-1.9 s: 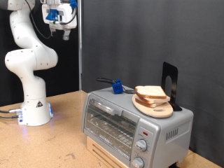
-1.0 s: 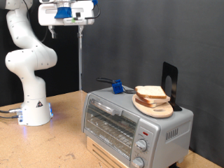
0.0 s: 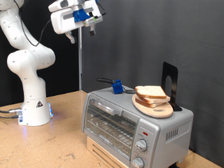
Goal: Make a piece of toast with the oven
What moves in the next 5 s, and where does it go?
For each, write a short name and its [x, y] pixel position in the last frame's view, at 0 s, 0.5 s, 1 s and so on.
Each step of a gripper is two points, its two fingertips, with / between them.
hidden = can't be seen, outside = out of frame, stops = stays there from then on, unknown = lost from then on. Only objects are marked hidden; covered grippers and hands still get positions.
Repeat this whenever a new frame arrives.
glass oven door with handle: [109, 126] [109, 126] [109, 126] [109, 126] [109, 126] [109, 126] [109, 126] [106, 128] [103, 130] [98, 135] [95, 139]
gripper: [75, 42]/[91, 36] [80, 45]/[94, 36] [75, 54]/[92, 45] [76, 67]/[93, 57] [80, 69]/[97, 59] [81, 88]/[99, 79] [83, 104]/[100, 95] [77, 110]/[95, 102] [62, 114]/[83, 108] [51, 121]/[73, 115] [48, 131]/[72, 125]

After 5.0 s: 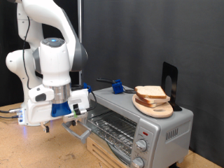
glass oven door with handle: [95, 139] [93, 143] [91, 147] [88, 152] [86, 156] [85, 157] stops
gripper: [48, 131]/[72, 125] [47, 137]/[71, 131] [39, 142]/[63, 137] [34, 152]/[58, 148] [31, 162]/[55, 158] [30, 167]/[54, 163] [25, 165]/[48, 161] [21, 156]/[44, 152] [23, 147]/[46, 140] [31, 134]/[54, 123] [38, 113]/[58, 98]

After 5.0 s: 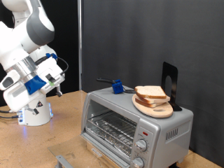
gripper: [38, 113]/[58, 98] [61, 103]/[76, 84] [80, 90]/[91, 70] [97, 79]/[103, 60] [109, 69]/[111, 55] [110, 69]/[110, 59] [114, 60]/[111, 54] [114, 60]/[111, 55] [111, 64]/[109, 59] [114, 74]/[112, 70] [117, 77]/[115, 72]

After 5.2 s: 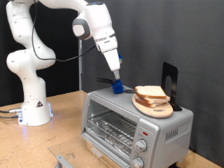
gripper: [118, 78]/[115, 73] [118, 83]/[116, 78] [118, 87]/[116, 82] [118, 89]/[116, 83] [119, 90]/[117, 84] [119, 89]/[118, 84] [119, 89]/[118, 85] [119, 89]/[118, 85] [119, 90]/[117, 84] [119, 91]/[117, 84] [119, 89]/[118, 82]

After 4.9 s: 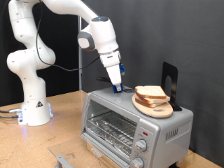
gripper: [119, 90]/[118, 83] [118, 89]/[117, 82] [118, 88]/[117, 82] [118, 87]/[117, 83] [118, 87]/[117, 83] [118, 88]/[117, 84] [118, 89]/[117, 83] [117, 91]/[116, 85] [117, 92]/[116, 86] stops

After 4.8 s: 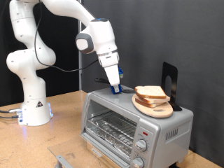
spatula with blue grip block: [119, 87] [119, 86] [119, 85] [119, 72] [115, 73] [107, 75] [98, 79] [96, 82] [97, 84] [99, 86] [102, 87]
gripper: [117, 91]/[116, 88] [117, 90]/[117, 87] [118, 89]/[118, 84] [118, 77]/[117, 73] [115, 76]/[116, 71] [101, 78]/[105, 72] [91, 82]/[96, 76] [89, 82]/[95, 76] [89, 86]/[95, 80] [91, 88]/[96, 83] [97, 92]/[102, 86]

